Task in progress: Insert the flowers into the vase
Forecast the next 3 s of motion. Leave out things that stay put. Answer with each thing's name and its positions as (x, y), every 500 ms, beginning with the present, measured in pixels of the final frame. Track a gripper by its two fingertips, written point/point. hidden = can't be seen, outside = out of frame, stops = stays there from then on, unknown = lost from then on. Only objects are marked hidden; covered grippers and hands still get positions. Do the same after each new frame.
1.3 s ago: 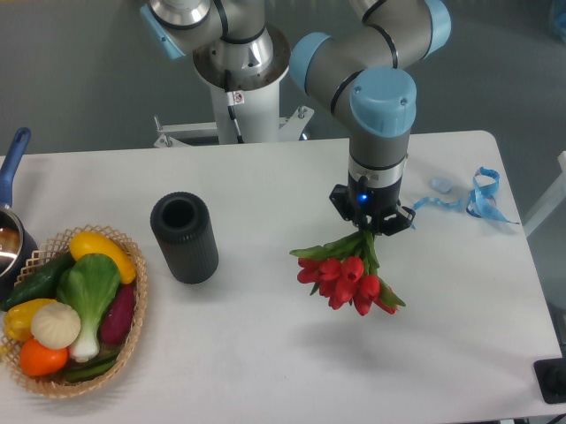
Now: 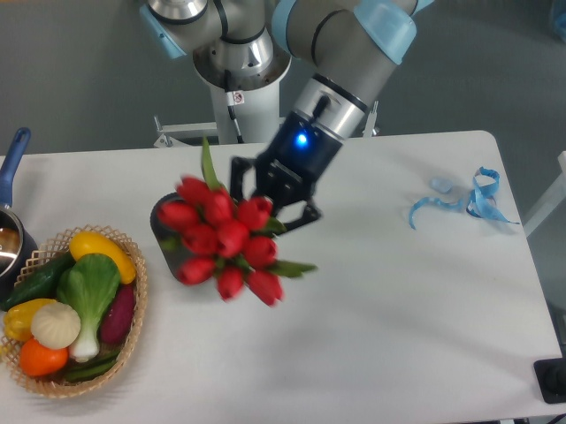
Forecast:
red tulip bouquet: (230, 237) (197, 203) (165, 169) (150, 161) (160, 186) (173, 205) (173, 205)
gripper: (237, 245)/(237, 245) (163, 176)/(163, 176) (151, 177)/(151, 177) (155, 191)/(154, 189) (172, 222)/(159, 205) (201, 236)/(169, 195) (236, 231)/(200, 196)

